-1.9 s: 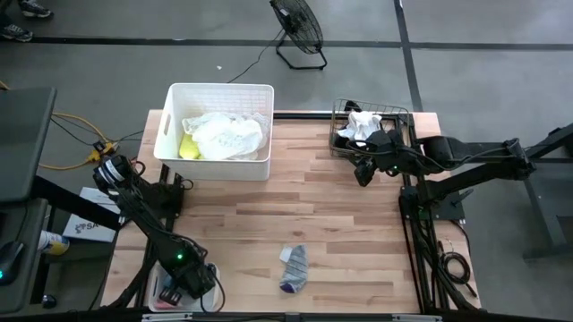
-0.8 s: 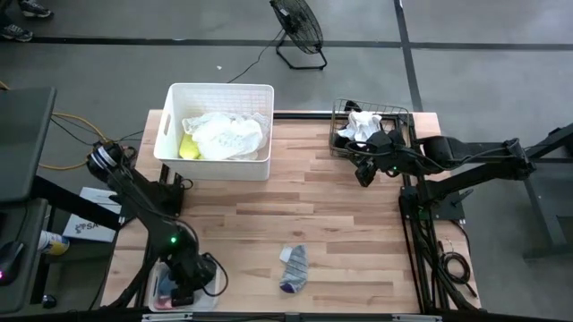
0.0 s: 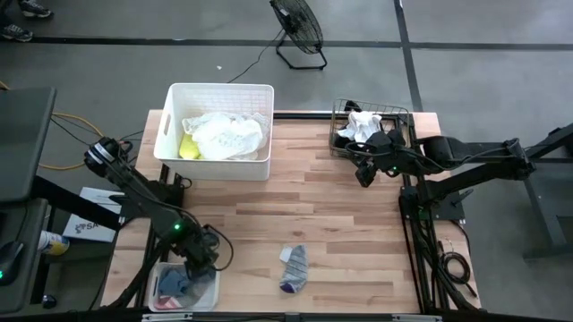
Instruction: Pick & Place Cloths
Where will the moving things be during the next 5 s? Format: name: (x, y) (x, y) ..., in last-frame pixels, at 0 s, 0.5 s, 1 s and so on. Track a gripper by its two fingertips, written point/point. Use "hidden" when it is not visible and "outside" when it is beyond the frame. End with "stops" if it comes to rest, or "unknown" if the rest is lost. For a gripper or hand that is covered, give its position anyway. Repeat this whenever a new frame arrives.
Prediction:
robot's left gripper: (193, 251)/(196, 262) (198, 253)/(200, 261) (194, 266)/(196, 274) (193, 272)/(193, 280) (189, 272)/(190, 280) (187, 271)/(188, 280) (212, 263)/(213, 273) (236, 239)/(237, 248) (258, 217)/(257, 227) (276, 223)/(273, 232) (266, 225)/(264, 233)
robot's right gripper: (353, 160)/(363, 149) (353, 160)/(363, 149) (353, 160)/(363, 149) (354, 165)/(365, 154) (354, 166)/(364, 155) (354, 166)/(364, 155) (353, 168)/(363, 157) (337, 191)/(341, 178) (323, 216)/(326, 201) (310, 234)/(312, 219) (296, 245)/(298, 230)

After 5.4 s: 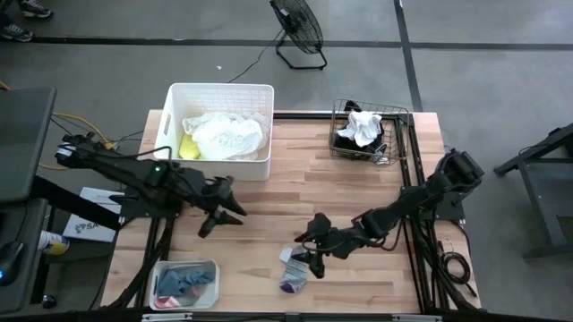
gray striped sock: (294, 268) (294, 268) (294, 269) (293, 272) (292, 275) (285, 265) (270, 236) (267, 203) (268, 191) stops
robot's left gripper: (247, 216)/(244, 224) (236, 212)/(233, 220) (235, 213)/(232, 220) (234, 213)/(231, 220) (234, 213)/(231, 220) (234, 212)/(232, 220) (240, 207)/(237, 214) (251, 199)/(248, 214) (258, 184)/(260, 203) (265, 184)/(267, 202) (271, 186)/(271, 203)
robot's right gripper: (292, 256)/(295, 241) (299, 258)/(301, 242) (298, 254)/(300, 239) (297, 261)/(298, 249) (299, 261)/(299, 261) (292, 251)/(292, 251) (282, 228)/(282, 228) (279, 200)/(279, 200) (279, 185)/(279, 185) (275, 187)/(275, 187) (275, 188)/(275, 188)

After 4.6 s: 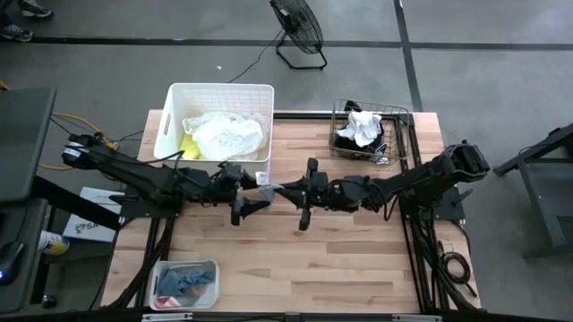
gray striped sock: (267, 191) (265, 194) (264, 196) (264, 198) (258, 198) (237, 219) (212, 246) (192, 270) (185, 283) stops
robot's left gripper: (268, 185)/(269, 203) (271, 188)/(271, 203) (271, 196)/(271, 199) (271, 199)/(271, 199) (266, 200)/(266, 200) (239, 217)/(239, 218) (213, 250)/(213, 251) (188, 271)/(188, 272) (178, 284)/(178, 284) (183, 280)/(182, 281) (183, 280)/(183, 280)
robot's right gripper: (275, 187)/(275, 187) (275, 188)/(275, 188) (275, 188)/(275, 188) (274, 193)/(275, 188) (276, 204)/(278, 191) (297, 201)/(298, 188) (301, 212)/(302, 200) (304, 222)/(304, 210) stops

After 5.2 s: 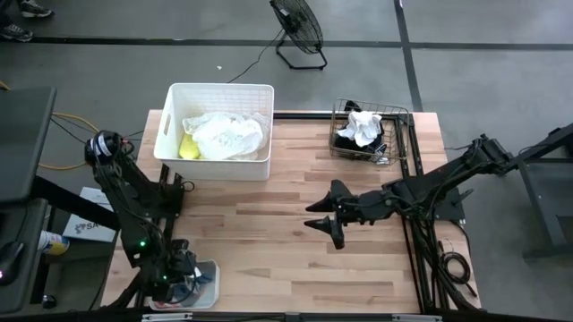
robot's left gripper: (184, 279)/(184, 280) (187, 285)/(187, 285) (184, 284)/(181, 294) (190, 278)/(189, 290) (222, 227)/(221, 239) (242, 182)/(245, 195) (244, 159)/(248, 171) (251, 164)/(251, 174) (234, 165)/(233, 176) (227, 164)/(224, 176) (222, 184)/(214, 199)
robot's right gripper: (305, 222)/(306, 210) (306, 220)/(308, 208) (308, 220)/(309, 207) (330, 212)/(329, 199) (350, 202)/(348, 190) (363, 197)/(360, 187) (377, 188)/(372, 178) (380, 185)/(375, 175) (379, 181)/(375, 173) (374, 177)/(372, 171) (375, 177)/(373, 170)

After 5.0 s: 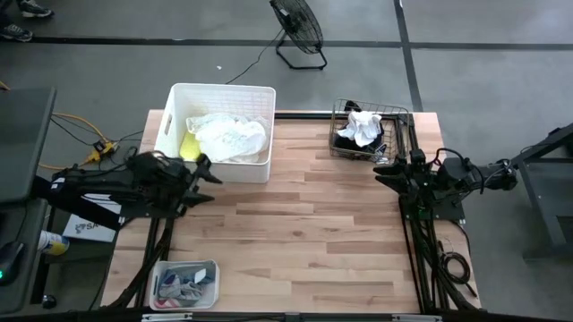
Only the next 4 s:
robot's left gripper: (222, 184)/(214, 199) (229, 190)/(223, 203) (232, 193)/(226, 206) (233, 186)/(230, 199) stops
robot's right gripper: (375, 177)/(373, 170) (375, 177)/(373, 170) (375, 177)/(373, 170) (367, 176)/(366, 169) (365, 187)/(362, 178) (360, 197)/(359, 187) stops

